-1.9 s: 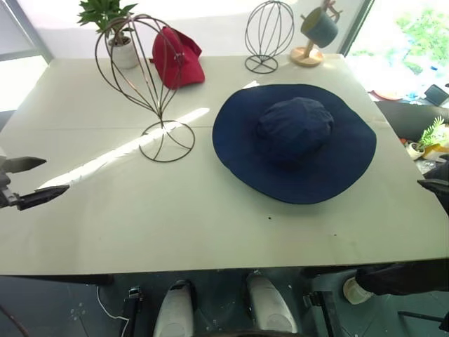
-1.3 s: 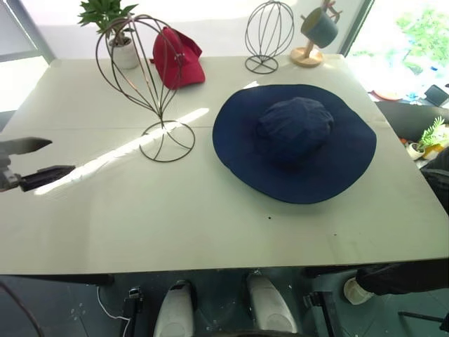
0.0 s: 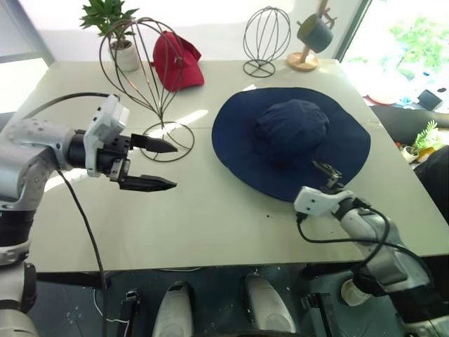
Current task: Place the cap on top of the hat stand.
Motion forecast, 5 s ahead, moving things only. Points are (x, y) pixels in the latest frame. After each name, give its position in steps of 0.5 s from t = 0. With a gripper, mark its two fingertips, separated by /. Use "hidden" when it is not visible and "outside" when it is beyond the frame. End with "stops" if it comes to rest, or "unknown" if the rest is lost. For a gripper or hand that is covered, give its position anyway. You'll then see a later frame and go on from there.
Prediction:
navy wide-brimmed hat: (293, 143) (288, 133) (300, 51) (237, 36) (189, 29) (174, 15) (170, 8) (92, 24) (101, 38) (97, 52) (96, 57)
left gripper: (178, 150)/(177, 185) (177, 148)/(177, 183) (156, 121)/(164, 154) (46, 71)/(69, 100) (0, 74)/(13, 101) outside outside outside outside outside outside
right gripper: (311, 161)/(303, 192) (296, 173)/(297, 180) (316, 83)/(318, 90) (255, 11)/(257, 18) (193, 0)/(195, 1) (167, 8)/(168, 15) (149, 8)/(150, 16) (108, 48)/(111, 55) (139, 60)/(140, 66) (127, 80)/(130, 86) (147, 76)/(149, 81)

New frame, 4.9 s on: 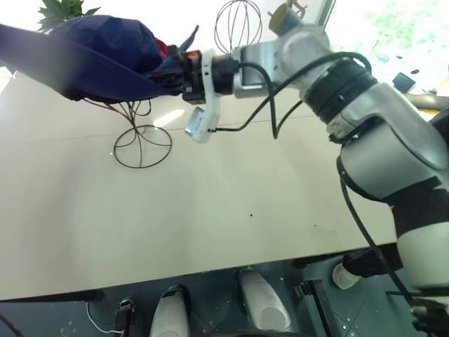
navy wide-brimmed hat: (95, 58) (99, 55) (101, 58) (103, 63) (106, 64) (107, 59) (107, 46) (107, 44) (107, 41) stops
left gripper: outside outside outside outside outside outside (39, 18)/(47, 88) (28, 11)/(35, 72) (17, 4)/(22, 56) (20, 0)/(26, 32) (31, 0)/(38, 28)
right gripper: (142, 74)/(145, 80) (164, 80)/(166, 86) (172, 83)/(179, 96) (178, 85)/(191, 108) (198, 80)/(212, 111) (281, 36)/(281, 78) (331, 1)/(335, 61) (340, 0)/(338, 56) (349, 0)/(341, 51) (357, 2)/(346, 54) (358, 9)/(348, 64)

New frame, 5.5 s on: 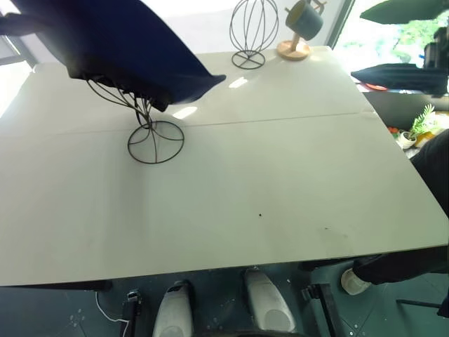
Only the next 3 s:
navy wide-brimmed hat: (113, 39) (110, 53) (116, 70) (126, 75) (128, 77) (125, 78) (120, 80)
left gripper: (42, 0)/(51, 25) (40, 40)/(44, 55) (57, 88)/(59, 95) (77, 120)/(74, 127) (79, 119)/(76, 137) (79, 118)/(89, 160) outside
right gripper: (359, 17)/(350, 74) (365, 11)/(357, 70) (355, 13)/(349, 70) (349, 13)/(343, 69) (344, 17)/(340, 71) (337, 30)/(333, 79) (341, 39)/(339, 82)

